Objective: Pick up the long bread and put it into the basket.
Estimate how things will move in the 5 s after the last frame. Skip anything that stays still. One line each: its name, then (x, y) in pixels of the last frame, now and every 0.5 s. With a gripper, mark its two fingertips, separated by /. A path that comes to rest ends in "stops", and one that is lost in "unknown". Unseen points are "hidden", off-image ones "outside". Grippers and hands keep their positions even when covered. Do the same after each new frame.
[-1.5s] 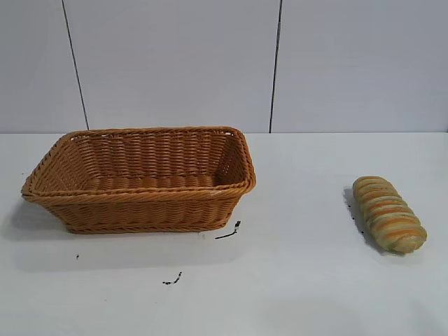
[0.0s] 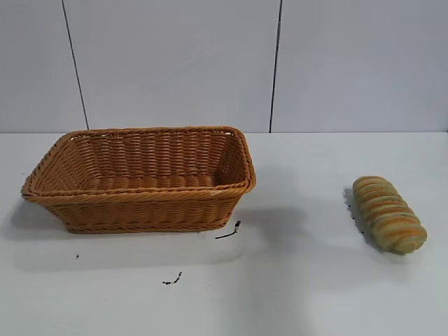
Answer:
long striped bread: (389, 213) (389, 213) (389, 213) (390, 204) (394, 183) (383, 114) (314, 92) (218, 115) (144, 137) (141, 158) (138, 179)
black robot gripper: outside (398, 172)/(442, 169) (362, 205)/(429, 201) (361, 204)/(418, 201) (374, 184)/(410, 180) (366, 115)/(394, 110) (300, 97)/(325, 90) (209, 124)/(228, 116) (138, 139)/(157, 129) (131, 115)/(166, 101) (123, 92)/(175, 72)

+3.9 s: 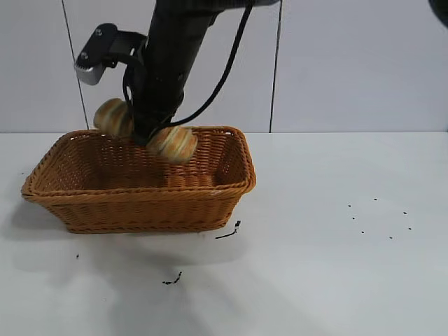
long striped bread: (145, 132) (142, 153) (139, 174) (137, 186) stops
black robot gripper: (140, 145)/(155, 136) (133, 121)/(164, 107) (125, 97)/(173, 79) (174, 79)/(229, 63) (262, 67)/(319, 58) (316, 55)/(379, 49) (371, 43)/(438, 39) outside outside outside outside

